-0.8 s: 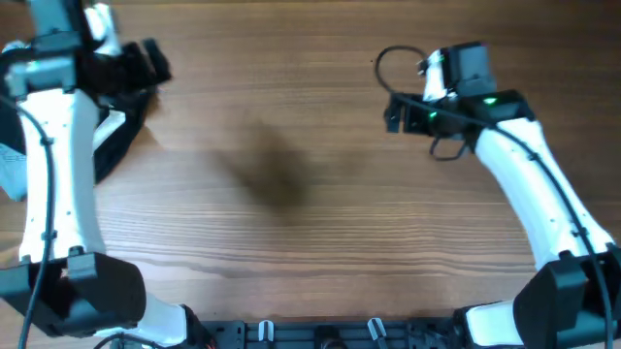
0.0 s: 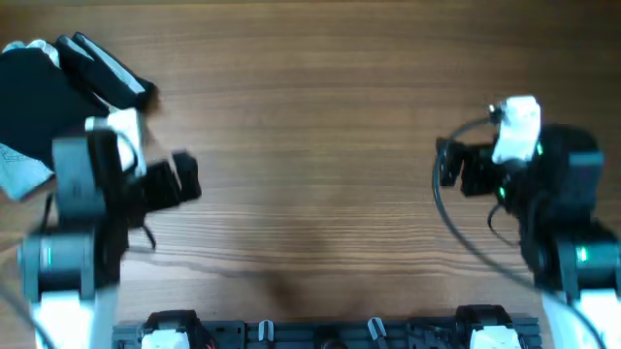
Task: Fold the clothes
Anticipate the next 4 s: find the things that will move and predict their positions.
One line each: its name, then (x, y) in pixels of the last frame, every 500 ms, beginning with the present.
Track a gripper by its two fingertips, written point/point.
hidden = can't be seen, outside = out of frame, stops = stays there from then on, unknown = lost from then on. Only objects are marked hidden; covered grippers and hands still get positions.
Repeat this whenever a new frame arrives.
robot's left gripper: (140, 170)/(196, 158) (134, 237)/(193, 227) (134, 237)/(193, 227) (134, 238)/(193, 228) (134, 238)/(193, 228) (134, 231)/(193, 222) (146, 177)/(201, 177) (159, 187)/(208, 185) (159, 187)/(208, 185)
robot's right gripper: (436, 142)/(492, 138) (440, 167)/(497, 163) (445, 175)/(506, 166) (436, 182)/(490, 176) stops

